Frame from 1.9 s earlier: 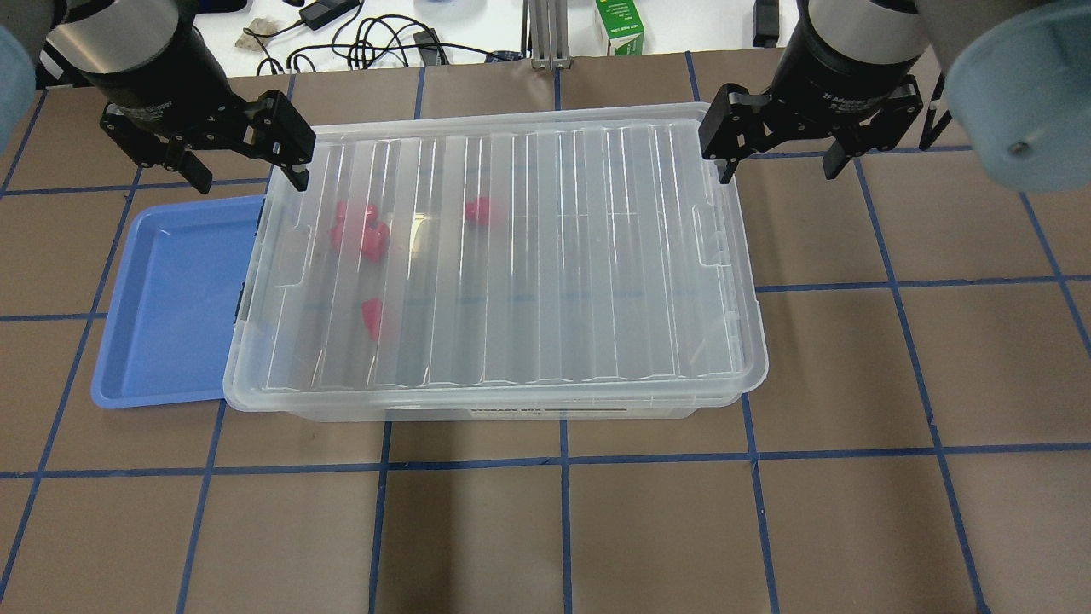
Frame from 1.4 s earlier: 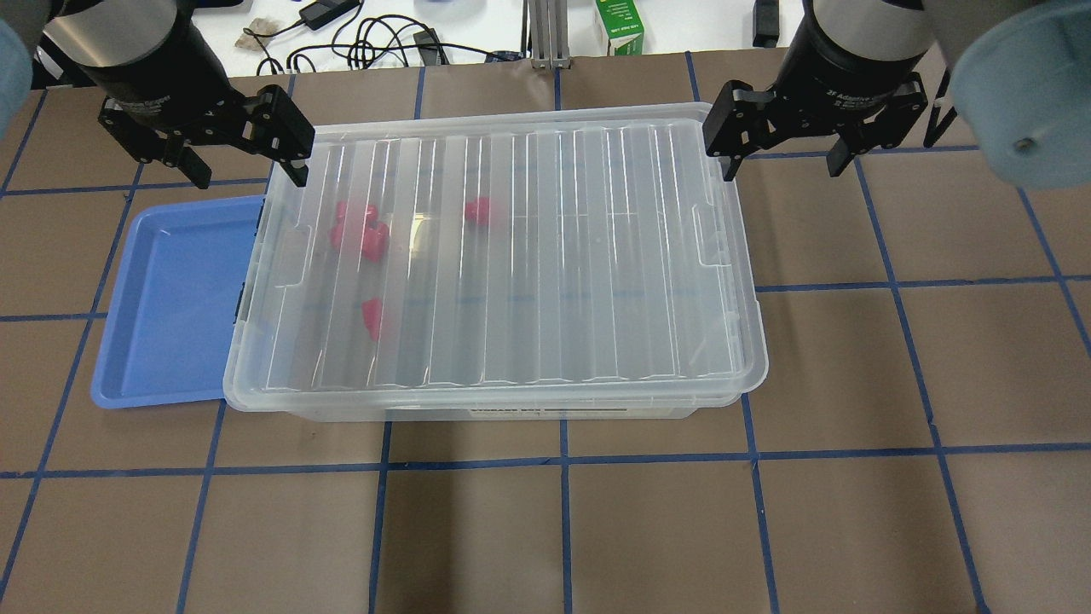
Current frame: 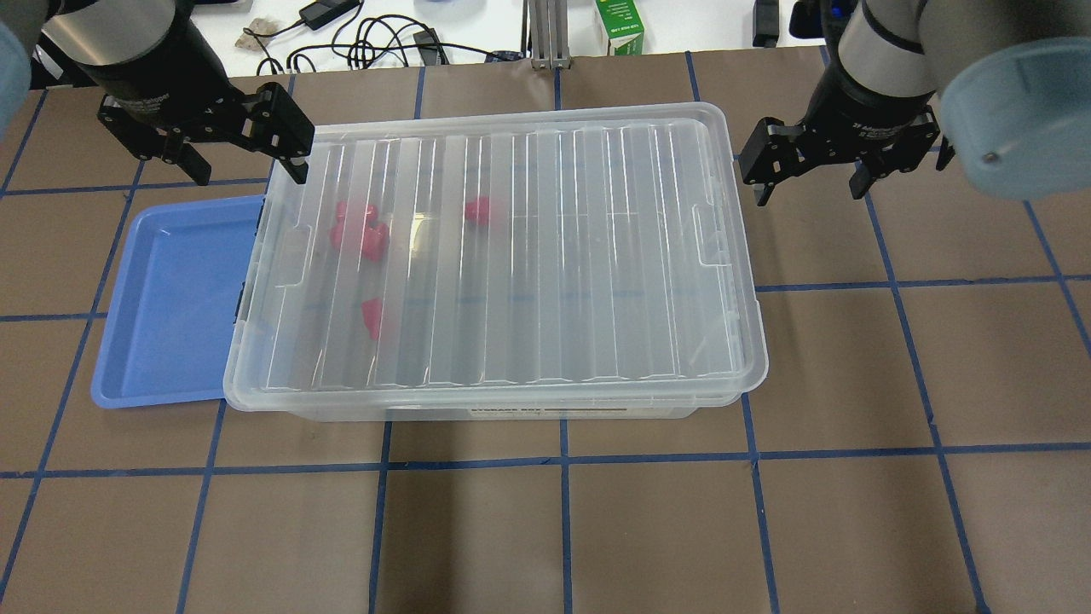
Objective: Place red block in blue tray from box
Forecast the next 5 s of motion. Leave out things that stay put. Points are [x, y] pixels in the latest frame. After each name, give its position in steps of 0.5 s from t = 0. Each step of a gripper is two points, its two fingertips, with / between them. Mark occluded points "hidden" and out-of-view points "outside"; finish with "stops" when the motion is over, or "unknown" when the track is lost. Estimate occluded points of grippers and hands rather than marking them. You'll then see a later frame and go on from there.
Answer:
clear plastic box lid: [499, 254] [503, 254] [506, 253] [521, 252] [562, 252] [598, 251] [621, 251] [636, 251] [647, 251] [658, 251] [668, 251]
robot's left gripper: [211, 178]/[301, 175] [208, 178]/[298, 176] [211, 182]/[300, 181] [210, 182]/[299, 180] [210, 183]/[299, 181] [209, 183]/[298, 182] [208, 183]/[298, 182] [208, 184]/[298, 183] [209, 185]/[299, 184] [218, 191]/[306, 189] [260, 229]/[341, 211]
robot's right gripper: [752, 200]/[833, 195] [724, 217]/[797, 212] [722, 226]/[793, 220] [755, 226]/[828, 216] [793, 217]/[869, 209] [826, 215]/[903, 207] [849, 215]/[927, 207] [875, 214]/[954, 204] [894, 213]/[975, 205] [898, 217]/[978, 208] [906, 218]/[986, 208]

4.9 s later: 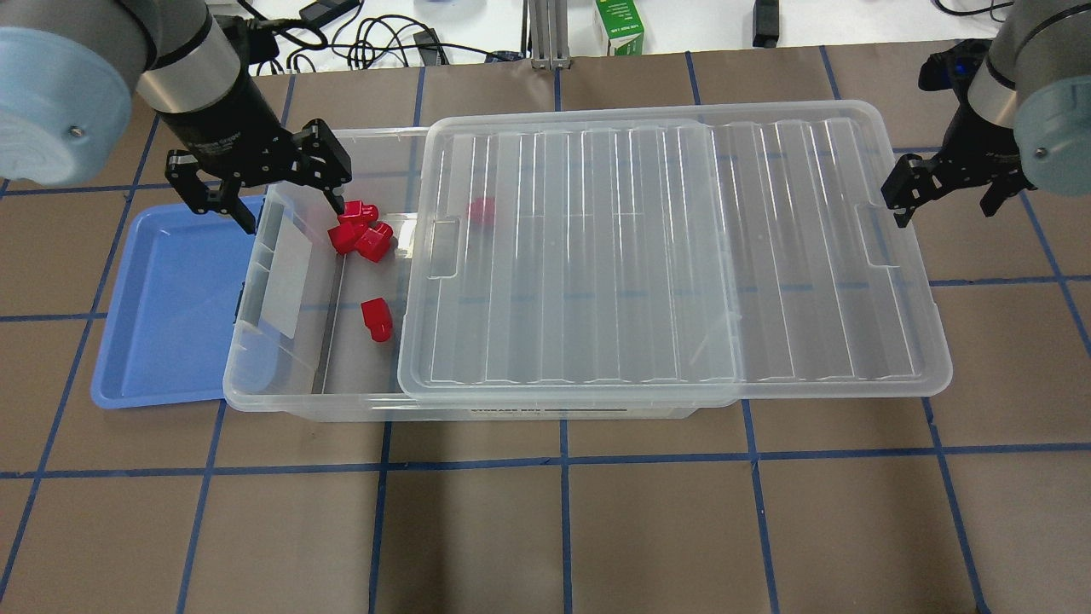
red block: [377, 319] [377, 319] [377, 319] [377, 319] [377, 319] [377, 319] [377, 319] [368, 313] [354, 304] [348, 291] [339, 272]
robot's left gripper: [254, 223]/[336, 206] [305, 271]/[375, 245] [326, 295]/[390, 267] [339, 311]/[400, 284] [346, 318]/[404, 292] [349, 328]/[406, 302] [356, 329]/[406, 307] [365, 326]/[402, 313] [356, 313]/[378, 306] [341, 291]/[364, 283] [326, 271]/[351, 263]
robot's right gripper: [904, 218]/[984, 208] [917, 210]/[998, 202] [889, 154]/[979, 149] [773, 153]/[871, 157] [760, 164]/[857, 168] [759, 165]/[856, 169] [759, 165]/[856, 169] [759, 165]/[856, 169] [757, 165]/[854, 169] [746, 166]/[841, 171] [748, 166]/[844, 170]

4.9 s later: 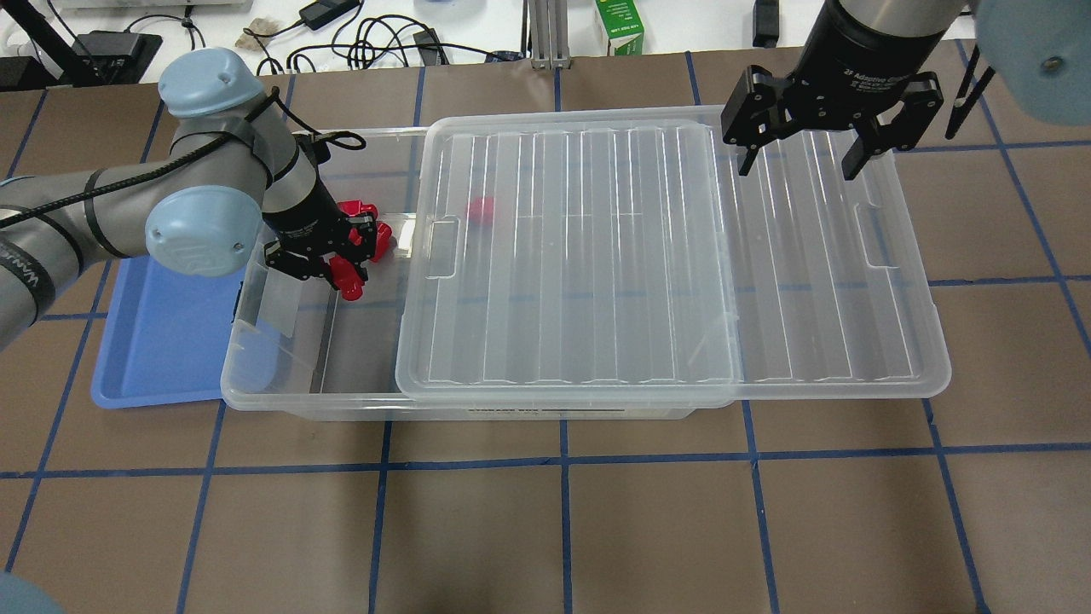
clear plastic box lid: [668, 251] [668, 251] [668, 251] [668, 251] [668, 251] [668, 251] [668, 251] [663, 251] [649, 251] [605, 251] [529, 252]
red block: [344, 278] [301, 227] [233, 245] [163, 271] [177, 288] [189, 297] stops
robot's left gripper: [331, 276]/[355, 268] [278, 219]/[305, 213] [171, 221]/[196, 218] [160, 270]/[181, 269] [171, 296]/[190, 294] [149, 269]/[199, 264] [148, 182]/[217, 173] [241, 164]/[323, 164] [236, 200]/[321, 204] [215, 201]/[301, 199] [212, 199]/[298, 196]
robot's right gripper: [748, 166]/[843, 170] [748, 167]/[844, 169] [751, 165]/[846, 167] [751, 165]/[847, 166] [768, 161]/[863, 161] [906, 161]/[999, 157] [969, 230]/[1056, 221] [940, 267]/[1020, 259] [914, 268]/[991, 259] [835, 262]/[911, 253] [774, 261]/[848, 255]

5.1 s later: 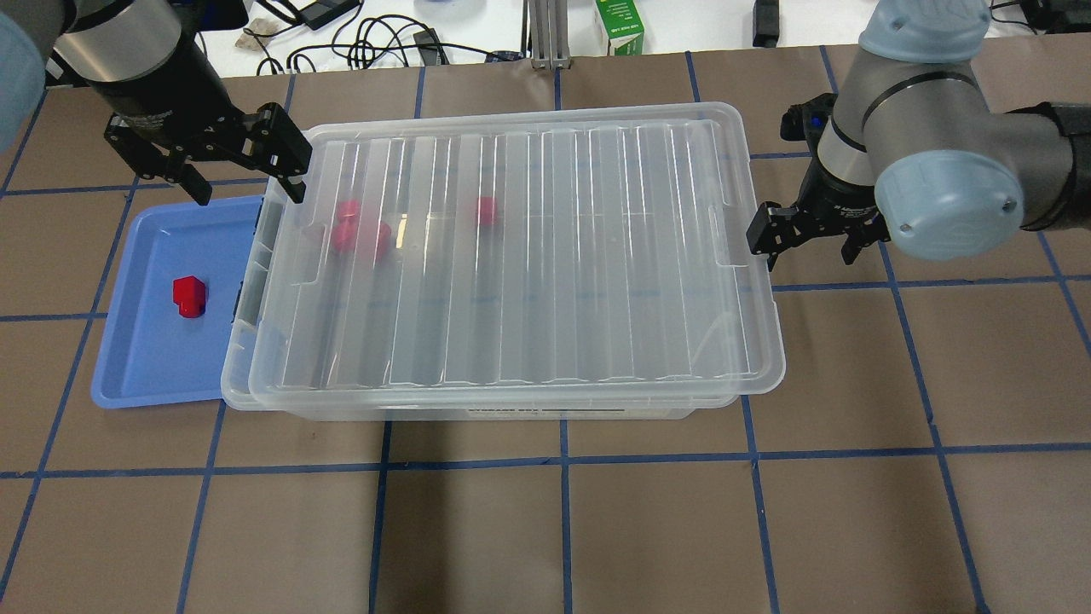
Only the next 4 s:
robot's right gripper: [770, 262]/[844, 256] [772, 244]/[847, 238] [779, 200]/[865, 196] [744, 196]/[838, 190] [744, 195]/[839, 188] [747, 180]/[843, 173] stops

